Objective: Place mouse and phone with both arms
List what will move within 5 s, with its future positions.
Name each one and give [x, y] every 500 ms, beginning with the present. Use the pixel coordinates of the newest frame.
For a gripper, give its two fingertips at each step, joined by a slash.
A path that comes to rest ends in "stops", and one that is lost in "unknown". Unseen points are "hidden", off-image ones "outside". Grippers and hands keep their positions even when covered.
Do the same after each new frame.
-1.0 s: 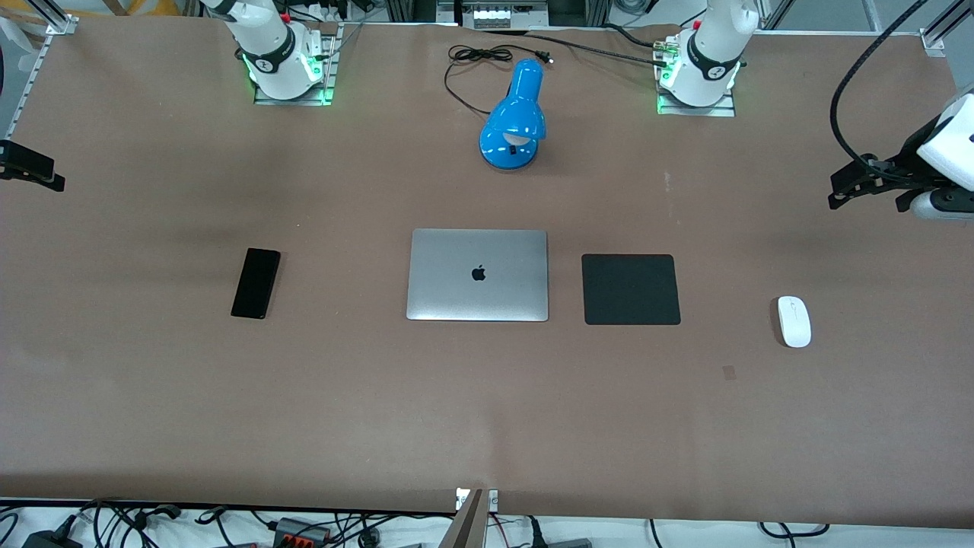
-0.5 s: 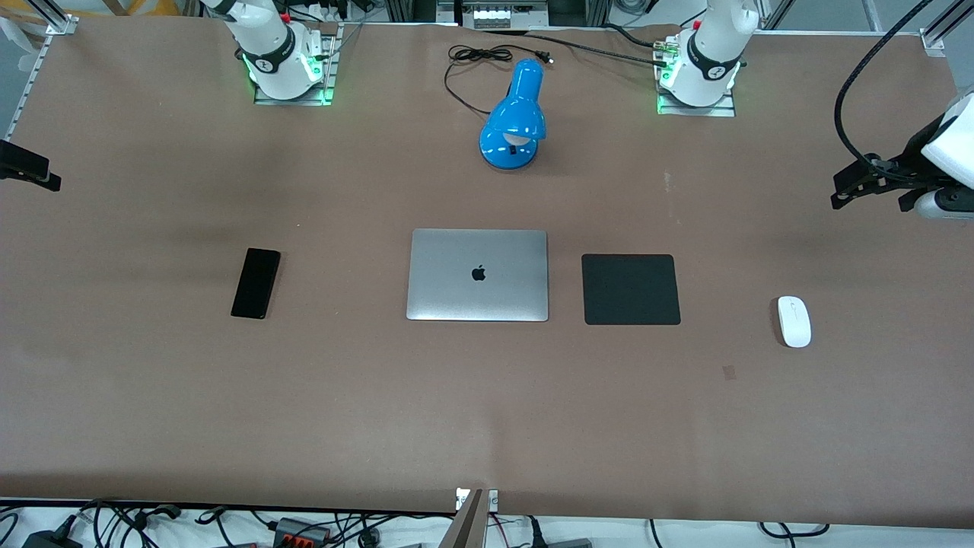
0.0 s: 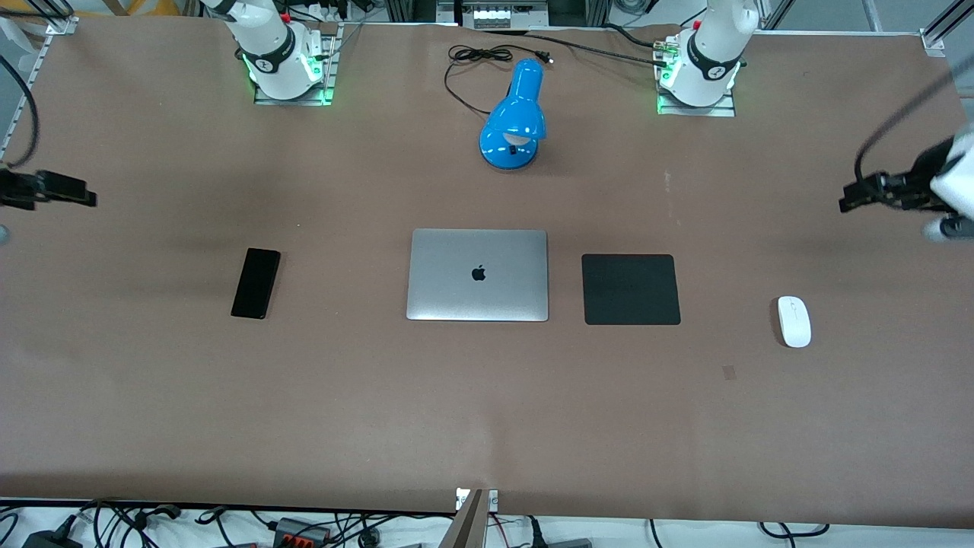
black phone: [256, 283] [256, 283] [256, 283] [256, 283] [256, 283] [256, 283] [256, 283] [309, 289] [359, 284] stops
white computer mouse: [793, 321] [793, 321] [793, 321] [793, 321] [793, 321] [793, 321] [793, 321] [793, 321] [794, 325] [815, 304] [692, 282]
robot's left gripper: [843, 207]/[900, 205] [865, 274]/[913, 265] [830, 308]/[873, 308] [807, 319]/[849, 321] [793, 323]/[833, 326] [784, 324]/[823, 327] [780, 323]/[819, 327] [783, 323]/[808, 325] [778, 328]/[804, 329] [797, 305]/[825, 306] [676, 284]/[707, 283]
robot's right gripper: [38, 202]/[92, 200] [138, 258]/[182, 254] [217, 268]/[255, 275] [240, 262]/[275, 273] [241, 267]/[277, 277] [242, 269]/[277, 279] [246, 271]/[276, 279] [290, 285]/[322, 286] [342, 276]/[374, 273] [350, 272]/[380, 276] [352, 274]/[386, 279]

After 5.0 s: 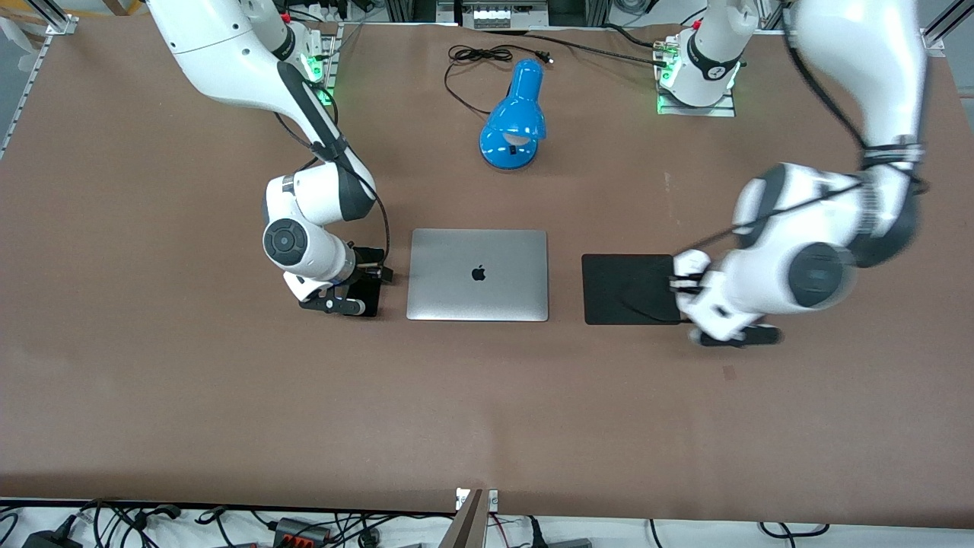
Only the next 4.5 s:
white computer mouse: [692, 282] [665, 282] [638, 282] stops
robot's left gripper: [676, 284]/[707, 283] [614, 281]/[641, 280] [617, 282]/[643, 280] [614, 286]/[651, 284] [637, 283]/[680, 279] [702, 255]/[756, 251] [783, 222]/[844, 230] [824, 200]/[887, 204] stops
robot's right gripper: [352, 274]/[386, 279] [279, 305]/[320, 315] [163, 273]/[204, 284] [79, 233]/[121, 240] [27, 203]/[71, 211] [17, 194]/[64, 202] outside/[51, 194] [3, 176]/[58, 186] [10, 184]/[69, 192] [25, 194]/[80, 201]

